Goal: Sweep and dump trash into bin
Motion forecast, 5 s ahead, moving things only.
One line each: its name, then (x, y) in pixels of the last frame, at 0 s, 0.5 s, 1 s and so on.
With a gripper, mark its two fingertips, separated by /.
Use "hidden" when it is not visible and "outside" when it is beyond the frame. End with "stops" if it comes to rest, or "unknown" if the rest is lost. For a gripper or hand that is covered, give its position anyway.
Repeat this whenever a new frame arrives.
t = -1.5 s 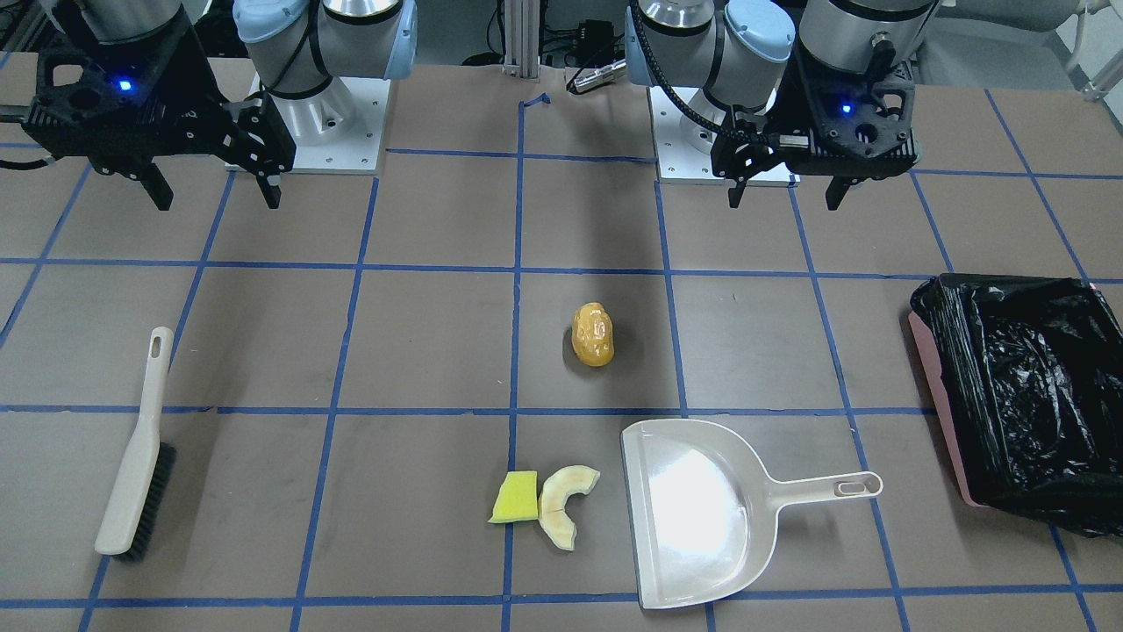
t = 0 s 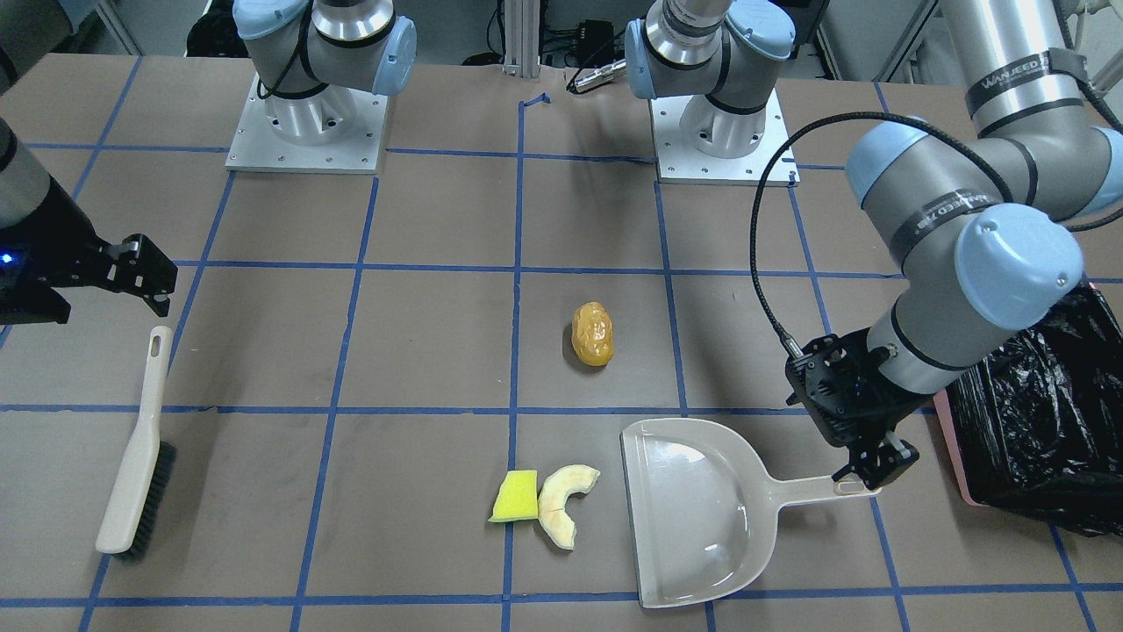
white hand brush: (137, 463) (137, 463) (137, 463) (137, 463) (137, 463) (137, 463) (143, 464) (175, 466) (208, 469) (259, 468) (335, 463)
robot's left gripper: (834, 471)/(791, 404) (832, 528)/(813, 462) (851, 534)/(828, 478) (856, 515)/(834, 470) (854, 507)/(833, 461) (844, 509)/(825, 463) (838, 510)/(821, 464) (823, 512)/(807, 466) (808, 515)/(793, 470) (796, 518)/(783, 476) (785, 500)/(783, 493)
robot's right gripper: (164, 309)/(71, 315) (167, 360)/(82, 363) (162, 386)/(84, 388) (186, 379)/(120, 381) (190, 378)/(130, 380) (183, 379)/(140, 380) (166, 378)/(146, 378) (151, 375)/(131, 375) (194, 381)/(173, 381) (295, 382)/(276, 381) (383, 372)/(364, 370)

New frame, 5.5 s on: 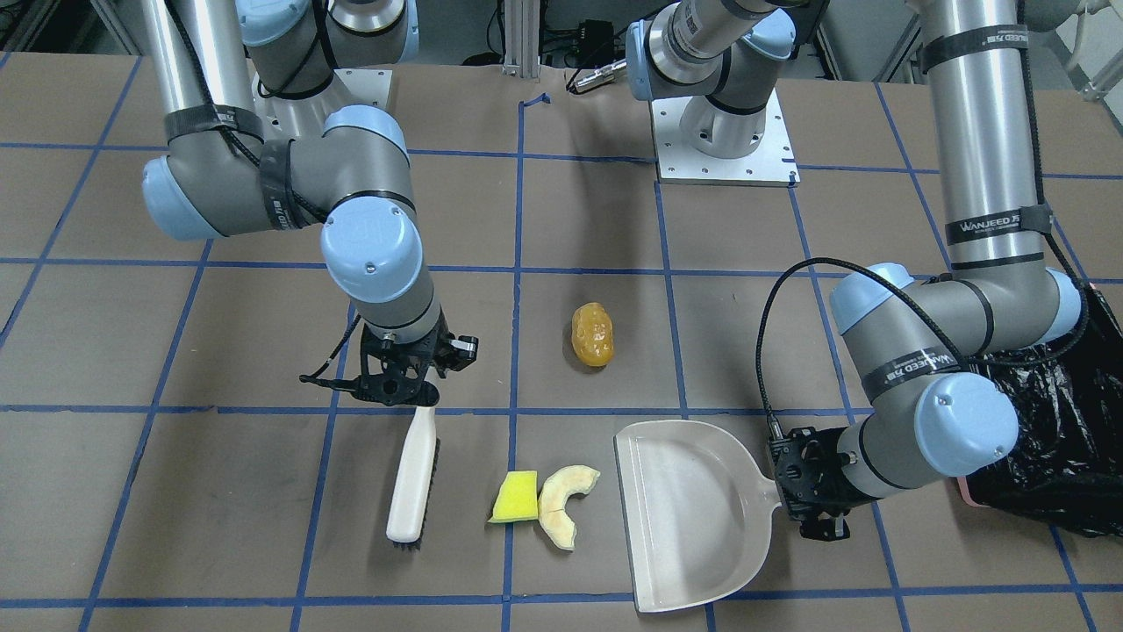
white hand brush: (416, 458) (460, 461) (512, 457) (569, 451) (625, 444) (615, 426) (557, 399) (519, 355) (521, 322) (540, 304) (569, 303)
white dustpan: (707, 511) (707, 511) (708, 510) (710, 510) (712, 509) (712, 502) (712, 491) (718, 471) (715, 443) (707, 415) (702, 400)
yellow sponge piece: (516, 499) (516, 499) (548, 504) (599, 512) (650, 520) (671, 517) (669, 506) (673, 486) (670, 457) (663, 429) (662, 419)
pale curved peel slice: (563, 504) (563, 504) (589, 497) (631, 486) (673, 475) (691, 465) (691, 456) (695, 438) (692, 412) (683, 385) (683, 373)
robot's left gripper: (781, 499)/(779, 493) (781, 499)/(779, 493) (781, 499)/(779, 493) (782, 499)/(780, 493) (784, 499)/(782, 492) (793, 494)/(791, 487) (789, 480)/(788, 474) (787, 468)/(786, 462) (783, 435)/(782, 429) (770, 404)/(769, 398) (763, 392)/(762, 386)
robot's right gripper: (443, 371)/(424, 369) (488, 377)/(470, 375) (529, 379)/(512, 376) (600, 379)/(583, 375) (661, 366)/(644, 362) (670, 347)/(652, 342) (603, 327)/(585, 320) (556, 274)/(539, 269) (553, 239)/(536, 236) (566, 229)/(549, 227) (577, 229)/(561, 227)

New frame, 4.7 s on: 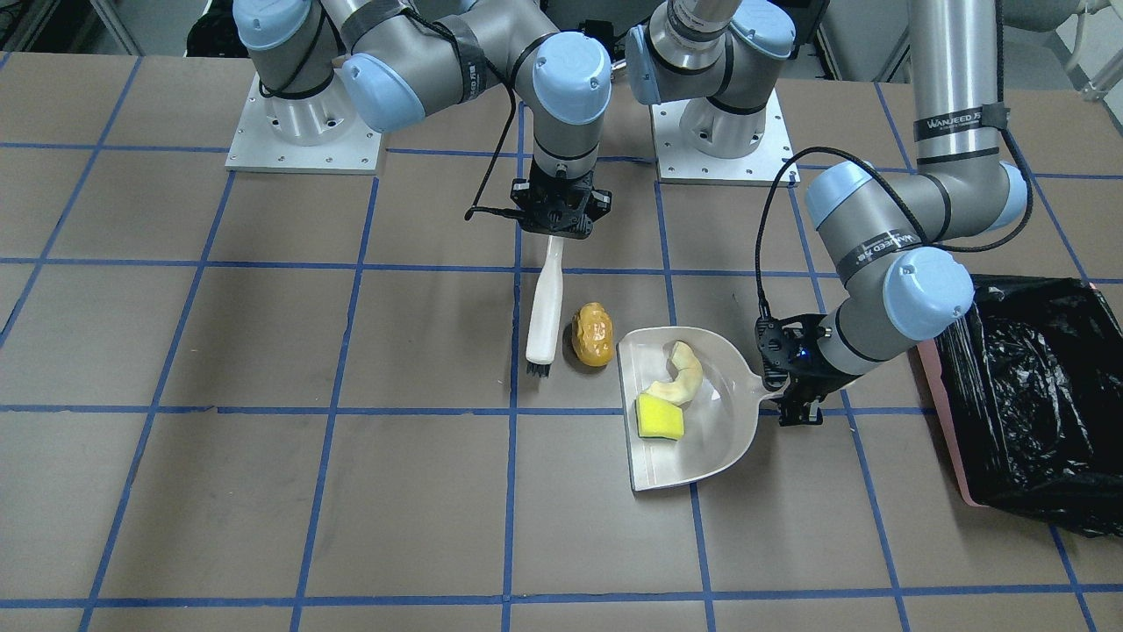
white hand brush: (547, 297) (583, 307) (619, 318) (610, 333) (556, 354) (502, 374) (413, 401) (283, 436) (153, 471) (115, 485) (119, 487)
white dustpan: (704, 404) (701, 398) (698, 393) (703, 391) (716, 392) (728, 394) (783, 380) (884, 347) (986, 315) (1064, 299) (1105, 290)
orange-brown potato: (593, 334) (621, 347) (648, 360) (668, 368) (682, 370) (695, 373) (749, 358) (849, 324) (949, 289) (1037, 275) (1091, 276)
yellow sponge piece: (660, 418) (663, 419) (667, 421) (678, 423) (696, 427) (713, 431) (774, 418) (884, 385) (994, 352) (1079, 332) hidden
pale curved peel slice: (679, 374) (685, 373) (692, 371) (702, 371) (717, 373) (731, 375) (784, 359) (879, 323) (975, 286) (1058, 267) (1103, 258)
robot's left gripper: (767, 399)/(766, 394) (761, 388)/(760, 382) (761, 385)/(760, 379) (762, 386)/(761, 380) (772, 388)/(771, 383) (789, 392)/(788, 386) (815, 384)/(813, 378) (904, 354)/(901, 348) (1021, 306)/(1017, 301) outside/(1119, 255) outside
robot's right gripper: (566, 230)/(550, 227) (590, 235)/(574, 233) (638, 251)/(622, 248) (674, 261)/(658, 258) (654, 257)/(638, 253) (582, 276)/(564, 271) (432, 329)/(412, 325) (248, 367)/(227, 365) (157, 382)/(136, 381) (146, 394)/(126, 394) (148, 398)/(128, 398)

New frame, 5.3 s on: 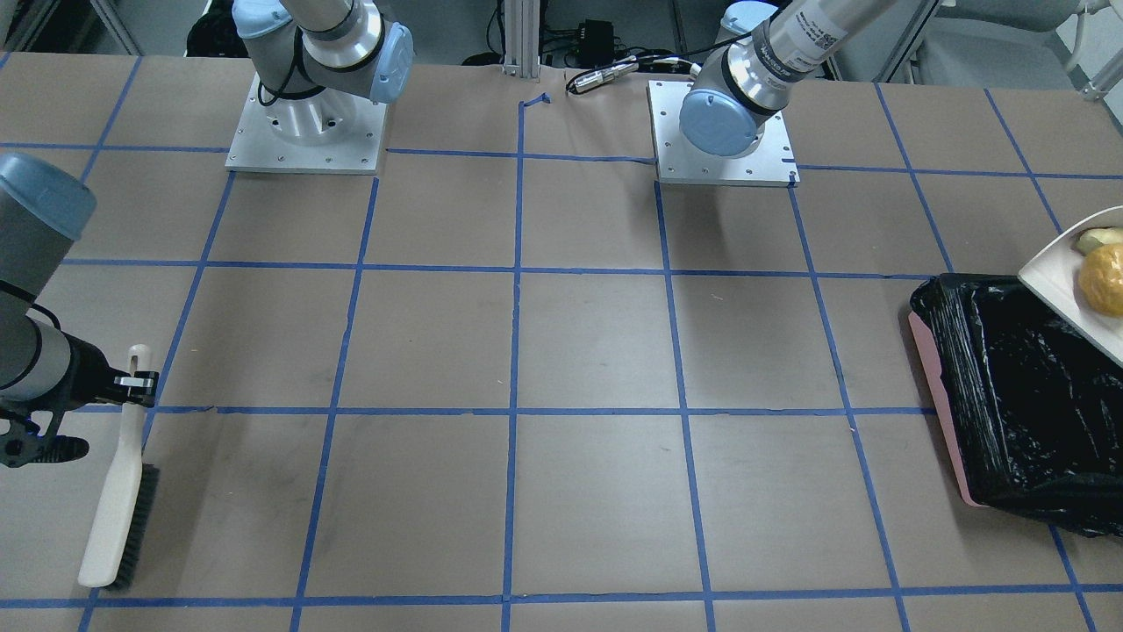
white dustpan: (1116, 286) (1114, 288) (1111, 290) (1109, 291) (1111, 293) (1111, 296) (1045, 344) (979, 391) (902, 444) (804, 503) (757, 509)
orange-brown potato: (1109, 279) (1076, 324) (1042, 368) (1009, 412) (1007, 414) (1007, 414) hidden hidden hidden hidden hidden
yellow sponge piece: hidden hidden hidden (1109, 365) (1086, 370) (1063, 374) hidden hidden hidden (1063, 374) hidden
robot's left gripper: outside outside outside outside outside outside outside outside (985, 454)/(983, 447) (877, 496)/(875, 489) (826, 501)/(824, 494)
robot's right gripper: (151, 399)/(131, 398) (153, 400)/(131, 400) (149, 393)/(78, 391) (116, 364)/(26, 359) (111, 355)/(15, 352) (112, 355)/(15, 357) (115, 354)/(19, 358) (121, 354)/(25, 361) (137, 346)/(39, 353) (219, 286)/(116, 288) (233, 253)/(128, 256)

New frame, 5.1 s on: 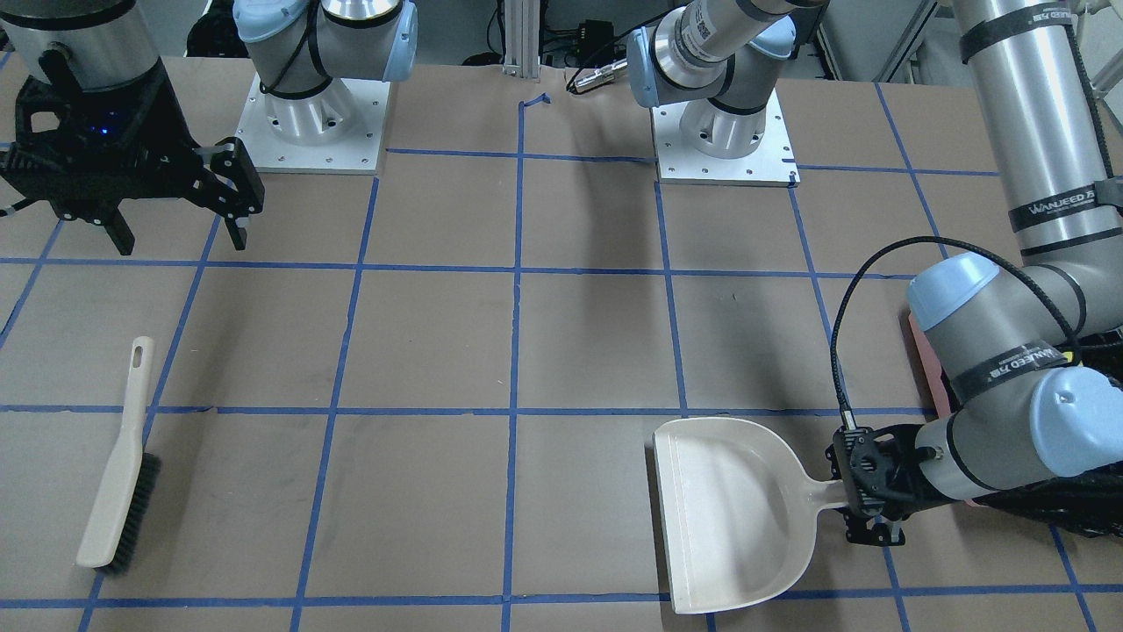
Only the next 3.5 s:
white dustpan: (746, 511) (733, 506) (724, 502) stops
robot's left gripper: (822, 502)/(821, 496) (809, 504)/(807, 498) (796, 500)/(795, 493) (792, 504)/(790, 495) (786, 516)/(776, 467) (772, 455)/(746, 401) (770, 344)/(721, 297) (820, 259)/(747, 233)
robot's right gripper: (241, 245)/(137, 249) (272, 224)/(172, 234) (269, 220)/(174, 222) stops

